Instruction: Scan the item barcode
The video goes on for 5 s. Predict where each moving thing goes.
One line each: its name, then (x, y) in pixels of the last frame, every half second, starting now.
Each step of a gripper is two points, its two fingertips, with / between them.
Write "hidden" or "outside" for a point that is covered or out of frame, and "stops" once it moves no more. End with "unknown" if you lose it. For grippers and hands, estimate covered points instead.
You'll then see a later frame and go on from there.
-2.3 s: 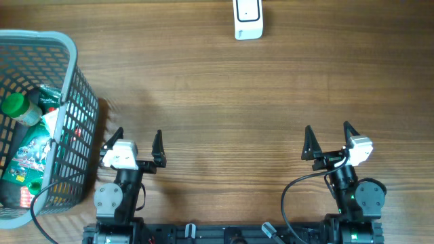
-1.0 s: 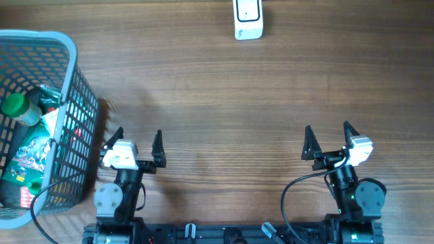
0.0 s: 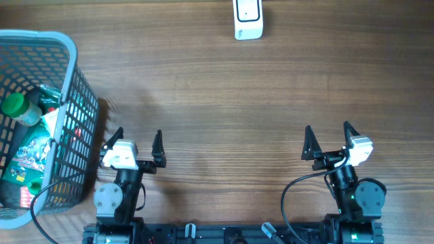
robot's left gripper: (122, 129)/(158, 131) (121, 126)/(157, 129) (100, 119)/(144, 123) (79, 30)/(132, 36) (96, 31)/(140, 36) (140, 35)/(183, 54) (143, 36)/(185, 58) (145, 40)/(186, 60) (109, 36)/(158, 45) (123, 62)/(163, 63) (75, 57)/(115, 43)

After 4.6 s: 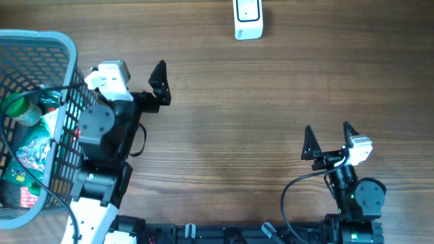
red sauce bottle with green cap: (42, 186) hidden (42, 186) (42, 186) (42, 186) (42, 186) (42, 186) (42, 186) (19, 155) (58, 120) (140, 86)
robot's left gripper: (122, 64)/(161, 63) (77, 62)/(117, 48) outside (17, 174)/(6, 130) (27, 192)/(22, 152) (15, 201)/(9, 161) (24, 201)/(23, 165) (42, 198)/(42, 180) (2, 174)/outside outside (133, 62)/(144, 49)

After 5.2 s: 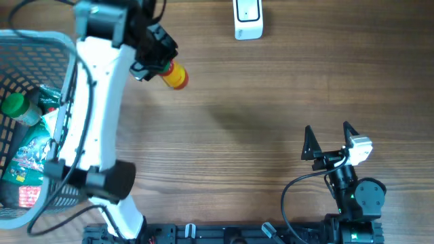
red sauce bottle with green cap: (173, 73) (174, 91) (186, 90) stops
robot's left gripper: (156, 70)/(167, 60) (166, 85)/(174, 75) (182, 89)/(187, 75) (173, 95)/(184, 65) (109, 92)/(122, 56) (57, 99)/(62, 55) (4, 142)/outside (39, 161)/(26, 126) (32, 161)/(17, 128) (37, 154)/(29, 125) (62, 128)/(61, 97)

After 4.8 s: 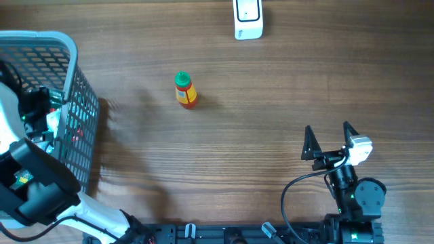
light teal wipes packet: (56, 123) (49, 106) (39, 92) (84, 99) (187, 112) (222, 134) (218, 145) stops
robot's left gripper: (52, 139)/(49, 108) (75, 130)/(72, 109) (21, 99)/(19, 87) (103, 83)/(106, 73) (215, 107)/(224, 103) (218, 131)/(228, 128) (199, 114)/(233, 106) (14, 83)/(40, 39) outside outside outside

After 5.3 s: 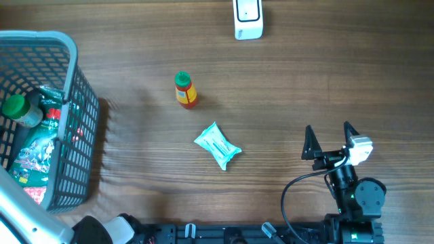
jar with green lid: (22, 111) (22, 111) hidden hidden hidden (142, 45) hidden hidden (237, 110) stops
robot's left gripper: outside outside/(4, 89) (9, 121)/(26, 92) (10, 123)/(23, 105) outside (179, 47)/(206, 44) (235, 99)/(257, 101) (212, 36)/(255, 36) (1, 143)/outside (18, 186)/(20, 164) (38, 209)/(45, 189)

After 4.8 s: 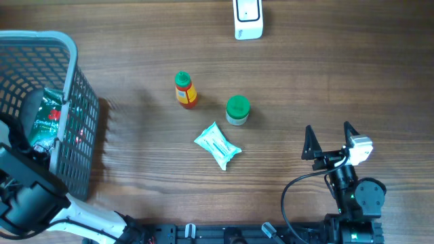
robot's left gripper: (37, 204)/(44, 185) (37, 206)/(43, 188) (2, 177)/(3, 176) (90, 64)/(91, 62) (265, 86)/(267, 86) (267, 98)/(274, 98) (191, 39)/(224, 24) outside (44, 160)/(19, 134) (68, 159)/(45, 136) (79, 151)/(55, 131)

